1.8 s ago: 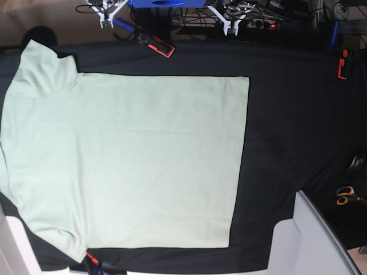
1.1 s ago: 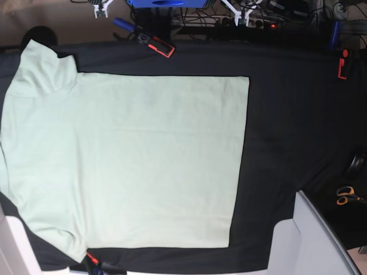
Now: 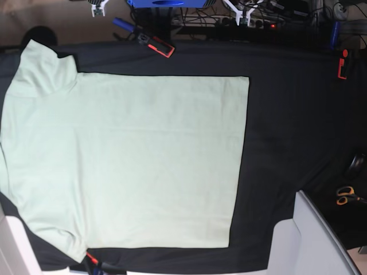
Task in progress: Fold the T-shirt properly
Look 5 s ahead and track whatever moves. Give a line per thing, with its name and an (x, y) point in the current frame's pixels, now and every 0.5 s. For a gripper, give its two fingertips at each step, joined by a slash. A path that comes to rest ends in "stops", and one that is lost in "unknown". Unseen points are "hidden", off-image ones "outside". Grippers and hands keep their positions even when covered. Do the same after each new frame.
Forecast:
robot's left gripper: outside (250, 7)/(250, 7) (261, 36)/(260, 36) (294, 70)/(294, 70) (293, 72)/(293, 72) (294, 73)/(294, 73) (294, 72)/(294, 72) (294, 72)/(293, 72) (278, 73)/(259, 76) (257, 82)/(240, 86) (237, 84)/(224, 86)
robot's right gripper: outside outside (27, 23)/(27, 23) (7, 68)/(7, 68) (19, 70)/(9, 63) (25, 62)/(17, 54) (34, 68)/(25, 60) (35, 63)/(34, 62) stops

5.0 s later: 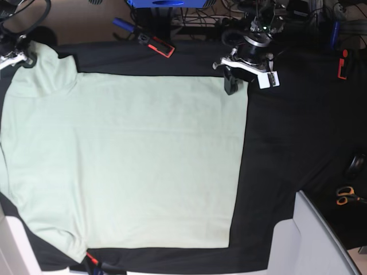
pale green T-shirt: (120, 155) (124, 151) (128, 147) (130, 144) (130, 146) (130, 148) (128, 153) (127, 158) (126, 163) (126, 169) (126, 170)
robot's left gripper: (237, 84)/(224, 86) (230, 81)/(229, 81) (251, 69)/(250, 69) (250, 68)/(249, 68) (255, 78)/(254, 78) (245, 79)/(244, 80) (241, 83)/(240, 84) (239, 100)/(238, 100) (247, 114)/(246, 114) (252, 124)/(251, 124) (252, 126)/(251, 126)
robot's right gripper: (34, 63)/(34, 63) (34, 62)/(34, 62) (26, 60)/(26, 60) (22, 57)/(22, 57) (23, 79)/(22, 79) (17, 88)/(17, 88) (12, 99)/(12, 99) (12, 100)/(12, 100) (20, 107)/(19, 107) (16, 119)/(15, 119) (26, 133)/(26, 133)

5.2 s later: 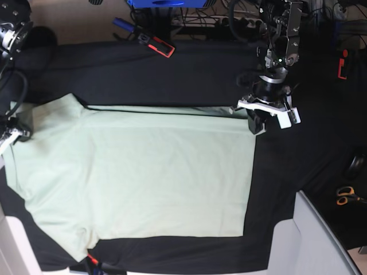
pale green T-shirt: (126, 170) (127, 171) (128, 173) (128, 173) (128, 174) (129, 173) (129, 174) (129, 175) stops
robot's left gripper: (252, 128)/(251, 128) (250, 134)/(249, 134) (251, 132)/(250, 132) (252, 132)/(251, 132) (252, 131)/(251, 131) (253, 134)/(252, 135) (253, 136)/(252, 137) (252, 134)/(252, 134) stops
robot's right gripper: (30, 134)/(29, 134) (35, 148)/(35, 148) (37, 156)/(37, 156) (41, 161)/(41, 161) (51, 164)/(51, 164) (52, 169)/(51, 169) (51, 175)/(51, 175) (47, 175)/(46, 175) (44, 175)/(44, 175) (43, 181)/(43, 180) (43, 184)/(43, 184)

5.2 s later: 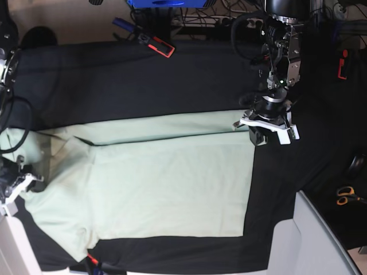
robot's left gripper: (253, 139)/(252, 139) (253, 143)/(252, 143) (252, 150)/(251, 150) (249, 151)/(248, 151) (263, 154)/(245, 160) (277, 121)/(258, 124) (269, 94)/(251, 97) (268, 86)/(249, 89) stops
robot's right gripper: (44, 186)/(43, 186) (46, 181)/(45, 181) (45, 186)/(44, 186) (44, 189)/(44, 189) (49, 195)/(33, 189) (8, 148)/outside (24, 126)/(18, 110) (20, 141)/(17, 125) (19, 148)/(17, 132) (7, 134)/(7, 117) (19, 151)/(19, 134)

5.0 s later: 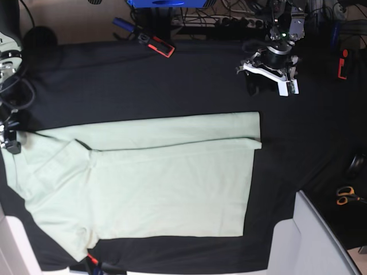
pale green T-shirt: (129, 179) (129, 179) (129, 179) (129, 179) (129, 179) (129, 179) (129, 179) (129, 176) (130, 166) (131, 154) (132, 140)
robot's left gripper: (267, 86)/(249, 89) (267, 86)/(249, 90) (271, 97)/(244, 110) (265, 113)/(240, 129) (248, 111)/(222, 124) (248, 120)/(222, 134) (237, 122)/(231, 125) (233, 117)/(232, 117) (240, 107)/(240, 108) (247, 98)/(247, 99) (251, 84)/(250, 84)
robot's right gripper: (19, 151)/(19, 134) (21, 142)/(21, 141) (21, 142)/(21, 141) (22, 140)/(22, 139) (22, 140)/(22, 139) (22, 140)/(22, 139) (22, 139)/(22, 138) (24, 135)/(24, 134) (18, 127)/(18, 126) (17, 106)/(17, 106) (18, 81)/(17, 80)

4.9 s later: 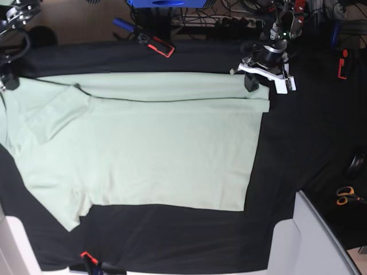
pale green T-shirt: (132, 142) (134, 134) (137, 127) (139, 121) stops
robot's left gripper: (249, 86)/(248, 87) (267, 73)/(266, 73) (262, 64)/(262, 64) (270, 53)/(258, 59) (331, 41)/(317, 56) (274, 67)/(269, 69) (272, 67)/(272, 67) (272, 62)/(272, 62) (272, 62)/(272, 62) (272, 63)/(272, 63) (297, 96)/(297, 96)
robot's right gripper: (16, 88)/(15, 87) (22, 70)/(22, 70) (23, 66)/(23, 65) (24, 71)/(20, 60) (16, 57)/(10, 48) (50, 79)/(41, 72) (68, 60)/(68, 60) (74, 67)/(74, 67) (80, 73)/(80, 73) (62, 74)/(61, 74) (16, 143)/(16, 143)

